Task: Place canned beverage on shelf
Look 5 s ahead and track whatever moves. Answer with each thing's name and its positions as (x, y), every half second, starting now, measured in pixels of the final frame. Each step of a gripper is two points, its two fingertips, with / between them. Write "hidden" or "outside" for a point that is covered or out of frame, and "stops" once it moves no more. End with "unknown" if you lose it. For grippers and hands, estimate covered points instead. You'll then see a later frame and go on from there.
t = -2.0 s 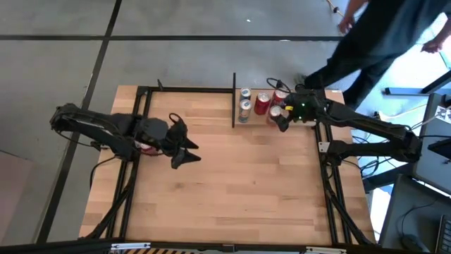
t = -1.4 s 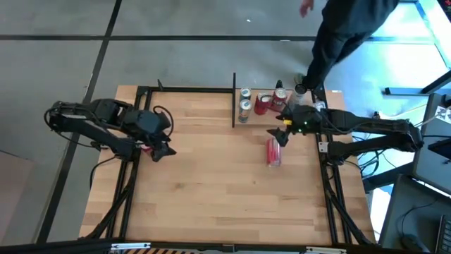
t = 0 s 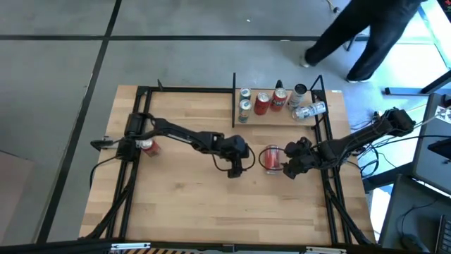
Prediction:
red soda can: (272, 159) (269, 159) (267, 159) (268, 159) (272, 171) (297, 186) (293, 189) (290, 192) stops
robot's left gripper: (246, 154)/(246, 170) (249, 154)/(250, 171) (254, 156)/(255, 173) (256, 156)/(256, 173) (237, 148)/(237, 166) (212, 152)/(212, 170) (211, 159)/(209, 178) (210, 166)/(206, 185) (210, 165)/(207, 184) (212, 165)/(209, 184) (218, 163)/(219, 181)
robot's right gripper: (281, 163)/(289, 150) (274, 167)/(282, 157) (263, 157)/(274, 154) (258, 161)/(270, 159) (264, 176)/(271, 170) (288, 192)/(297, 187) (287, 201)/(298, 196) (282, 203)/(296, 197) (284, 199)/(298, 193) (278, 190)/(289, 180) (292, 184)/(297, 170)

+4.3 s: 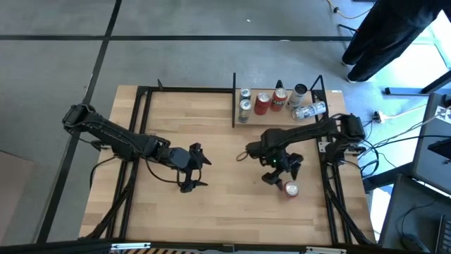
red soda can: (289, 190) (288, 191) (288, 191) (288, 191) (288, 192) (287, 197) (285, 201) stops
robot's left gripper: (211, 165)/(208, 184) (215, 164)/(214, 183) (237, 168)/(242, 185) (269, 193)/(273, 212) (276, 186)/(281, 202) (277, 182)/(280, 197) (273, 172)/(280, 186) (274, 206)/(274, 224) (270, 186)/(276, 204) (269, 179)/(277, 195) (258, 191)/(263, 210)
robot's right gripper: (283, 190)/(295, 181) (280, 184)/(287, 172) (312, 189)/(316, 174) (308, 190)/(313, 177) (296, 184)/(302, 173) (292, 192)/(298, 180) (293, 200)/(297, 188) (295, 199)/(299, 187) (292, 197)/(296, 185) (292, 208)/(295, 196) (298, 219)/(298, 206)

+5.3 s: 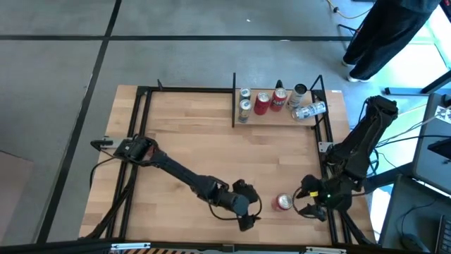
red soda can: (282, 202) (282, 202) (282, 202) (282, 188) (284, 152) (285, 122) (279, 114) stops
robot's left gripper: (255, 198)/(260, 217) (254, 201)/(259, 221) (255, 199)/(260, 218) (250, 193)/(254, 214) (225, 173)/(227, 193) (215, 147)/(214, 163) (214, 138)/(214, 154) (217, 131)/(218, 146) stops
robot's right gripper: (298, 214)/(297, 200) (287, 206)/(286, 189) (282, 211)/(282, 193) (278, 204)/(279, 191) (281, 151)/(286, 140) (279, 117)/(286, 109) (276, 111)/(282, 104) (273, 112)/(280, 105) (279, 108)/(288, 99) (296, 113)/(305, 108) (301, 109)/(308, 106)

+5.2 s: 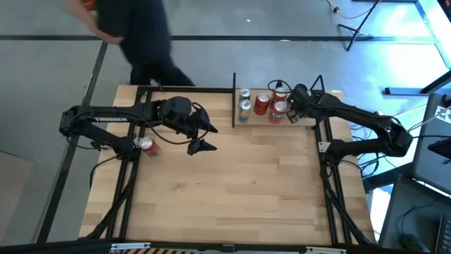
robot's right gripper: (302, 108)/(308, 105) (304, 112)/(309, 109) (297, 127)/(302, 123) (300, 111)/(305, 108) (300, 116)/(308, 112) (298, 115)/(308, 102) (295, 115)/(303, 103) (294, 117)/(300, 105) (299, 117)/(306, 104) (300, 118)/(305, 106) (300, 118)/(304, 109)

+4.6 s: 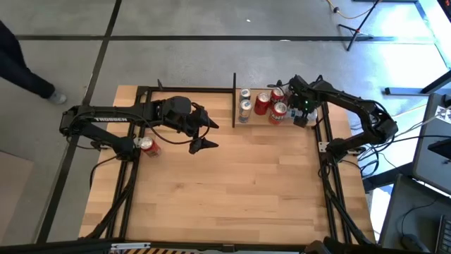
white spray can with blue band: (302, 113) (302, 113) (304, 107) (296, 87) (276, 109) (266, 136) (258, 157) (256, 158) (260, 150) (263, 137) (263, 123)
robot's left gripper: (219, 129)/(218, 145) (219, 128)/(219, 145) (219, 128)/(219, 145) (219, 125)/(220, 142) (224, 124)/(225, 142) (241, 134)/(244, 154) (253, 149)/(258, 168) (253, 151)/(256, 163) (244, 143)/(247, 157) (248, 114)/(247, 130) (245, 108)/(243, 123)
robot's right gripper: (300, 120)/(305, 107) (301, 117)/(304, 110) (302, 112)/(306, 105) (301, 96)/(306, 89) (279, 118)/(282, 109) (264, 155)/(264, 144) (264, 163)/(263, 152) (264, 165)/(263, 152) (297, 147)/(295, 129) (290, 141)/(286, 126) (274, 124)/(270, 102)

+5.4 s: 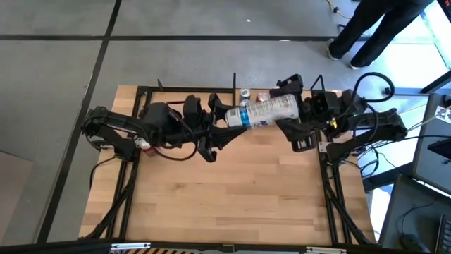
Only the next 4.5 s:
white spray can with blue band: (263, 113) (271, 107) (279, 103) (292, 105) (298, 106) (297, 106) stops
robot's left gripper: (246, 109)/(245, 124) (247, 108)/(247, 125) (204, 102)/(210, 123) (190, 101)/(193, 121) (197, 99)/(201, 116) (199, 91)/(205, 107) (200, 90)/(206, 106) (200, 90)/(206, 106) (194, 105)/(200, 119) (152, 129)/(161, 143)
robot's right gripper: (277, 117)/(271, 91) (271, 117)/(267, 99) (273, 104)/(277, 90) (292, 96)/(299, 88) (291, 100)/(298, 94) (290, 100)/(296, 95) (286, 104)/(291, 98) (286, 102)/(294, 94) (294, 90)/(302, 79) (274, 108)/(278, 95)

